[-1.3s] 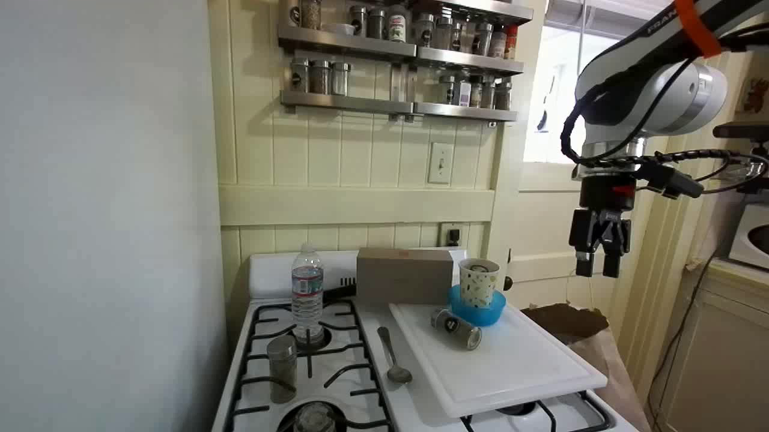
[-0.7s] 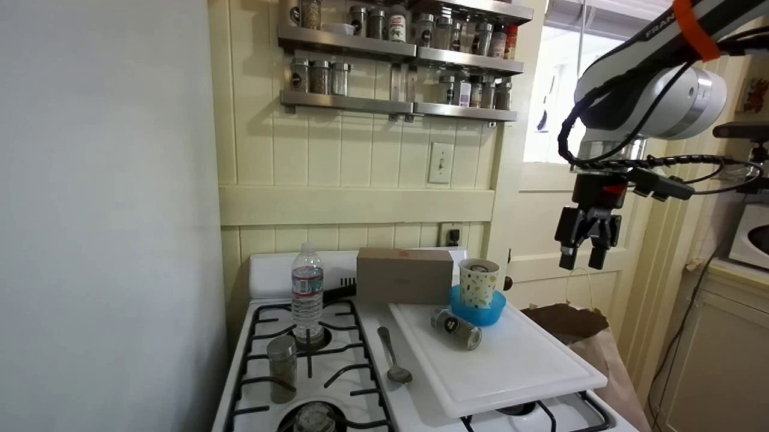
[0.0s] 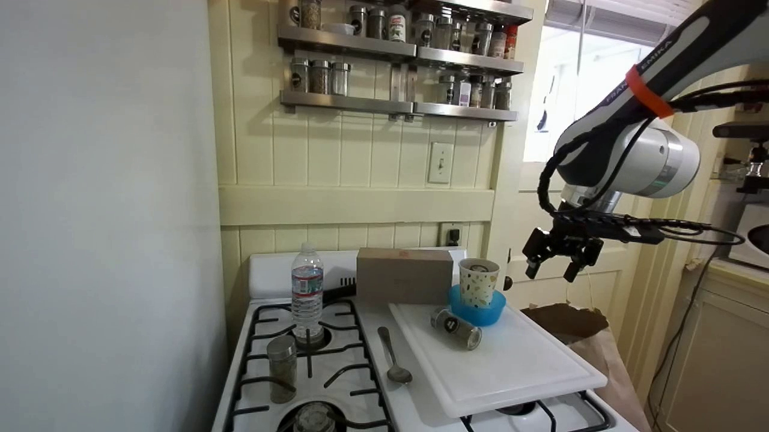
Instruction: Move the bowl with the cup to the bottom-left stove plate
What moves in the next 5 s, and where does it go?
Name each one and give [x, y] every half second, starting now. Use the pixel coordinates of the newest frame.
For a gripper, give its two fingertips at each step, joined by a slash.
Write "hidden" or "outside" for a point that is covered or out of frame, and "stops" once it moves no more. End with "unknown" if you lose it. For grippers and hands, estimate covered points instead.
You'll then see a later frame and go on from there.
blue bowl: [477, 306] [477, 306] [477, 306] [477, 306] [478, 306] [482, 306] [483, 297] [473, 272] [464, 259] [461, 258] [445, 283]
patterned paper cup: [478, 284] [478, 284] [478, 284] [478, 284] [478, 284] [479, 282] [477, 270] [469, 241] [475, 230] [481, 232] [465, 259]
spice jar with silver lid: [478, 284] [478, 284] [478, 284] [478, 284] [478, 284] [480, 283] [478, 272] [473, 245] [480, 235] [485, 238] [471, 267]
gripper: [566, 280]/[531, 278] [555, 287]/[519, 273] [556, 303]/[519, 284] [547, 318]/[510, 299] [533, 318]/[499, 301] [519, 317]/[503, 310] [507, 310]/[506, 310] [493, 277]/[492, 276] [474, 267]/[473, 266] [475, 267]/[474, 267] [457, 297]/[456, 296]

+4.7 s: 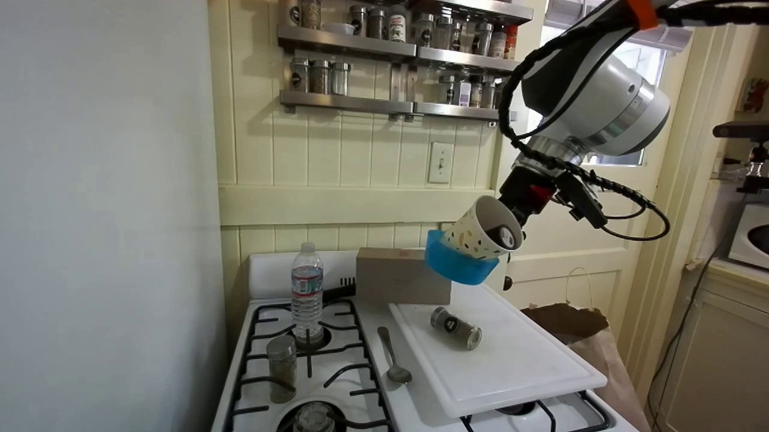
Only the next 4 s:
blue bowl: [461, 258] [430, 305] [399, 351] [368, 395] [339, 395] [335, 391] [323, 395] [310, 399] [312, 402]
patterned paper cup: [481, 232] [452, 283] [423, 334] [394, 381] [363, 378] [356, 372] [340, 374] [324, 377] [313, 382]
spice jar with silver lid: [485, 239] [458, 292] [431, 344] [403, 393] [367, 390] [359, 386] [342, 388] [326, 392] [317, 397]
gripper: [475, 268]/[474, 267] [441, 353]/[440, 353] [420, 398]/[419, 399] [396, 388]/[395, 389] [370, 389]/[368, 390] [367, 384]/[365, 384] [348, 377]/[346, 378] [344, 385]/[342, 386] [351, 374]/[326, 383]

